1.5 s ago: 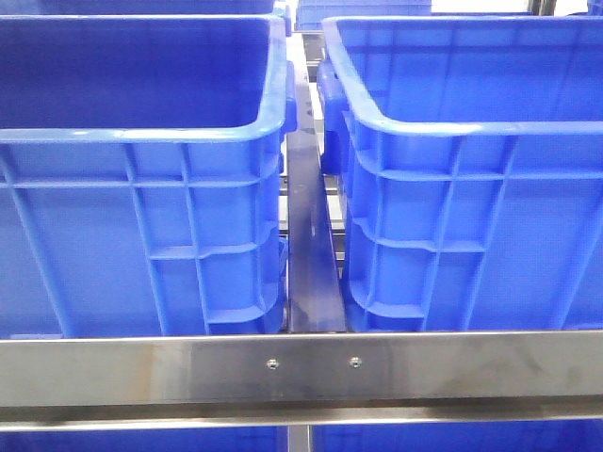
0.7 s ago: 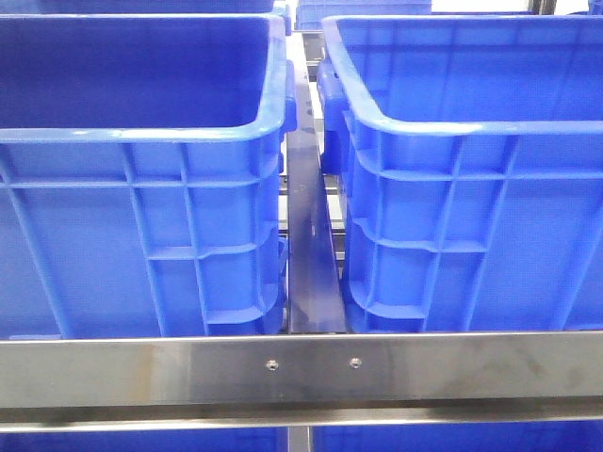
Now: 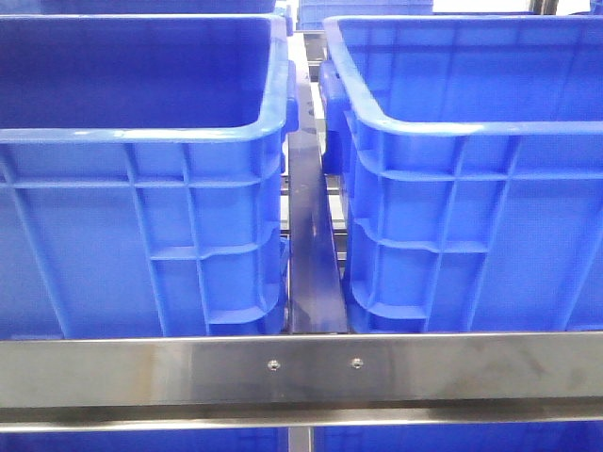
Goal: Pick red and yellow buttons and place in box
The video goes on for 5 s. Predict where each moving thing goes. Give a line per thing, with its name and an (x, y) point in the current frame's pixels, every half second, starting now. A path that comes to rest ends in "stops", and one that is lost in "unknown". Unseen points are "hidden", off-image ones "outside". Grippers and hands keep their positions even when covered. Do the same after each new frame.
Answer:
yellow push button: hidden hidden hidden hidden hidden (53, 94) (197, 36) (269, 29) (323, 35) stops

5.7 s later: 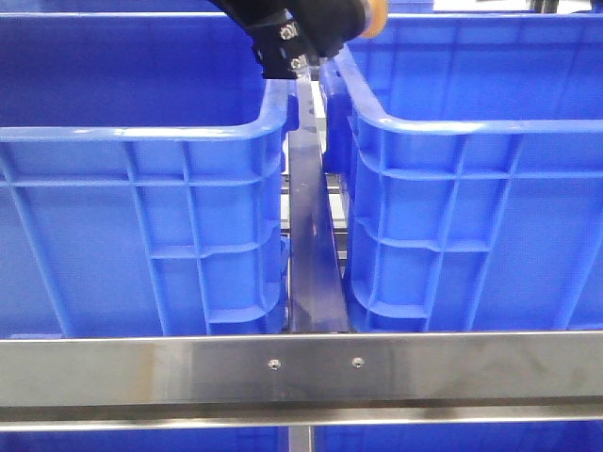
yellow push button: (322, 38) (322, 38) (322, 38) (323, 35) (383, 32) (442, 30) (502, 27) (493, 73) (480, 126) (478, 137) hidden

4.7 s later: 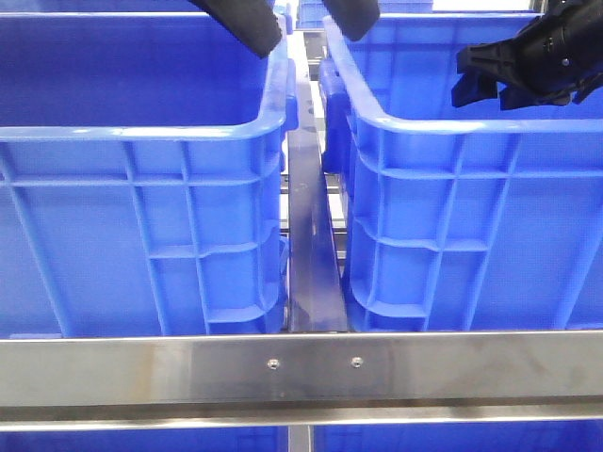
yellow push button: hidden hidden hidden hidden hidden hidden hidden hidden hidden (117, 102) (155, 42)
red push button: hidden hidden hidden hidden hidden hidden hidden hidden hidden (117, 102) (155, 42)

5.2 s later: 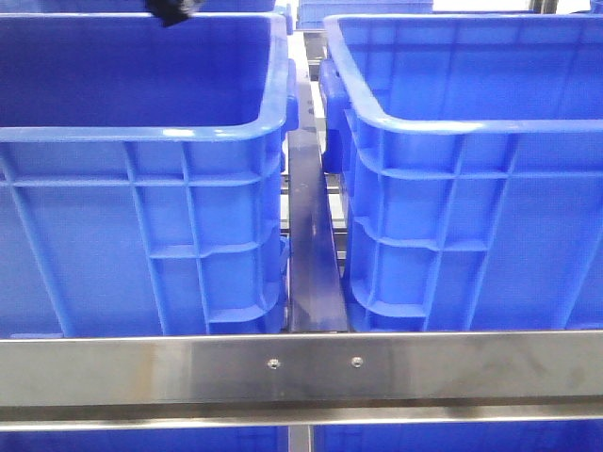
yellow push button: (181, 2) (227, 2) (273, 2) hidden hidden (492, 18) (552, 94) (535, 138) hidden hidden hidden
red push button: (181, 2) (227, 2) (273, 2) hidden hidden (492, 18) (552, 94) (535, 138) hidden hidden hidden

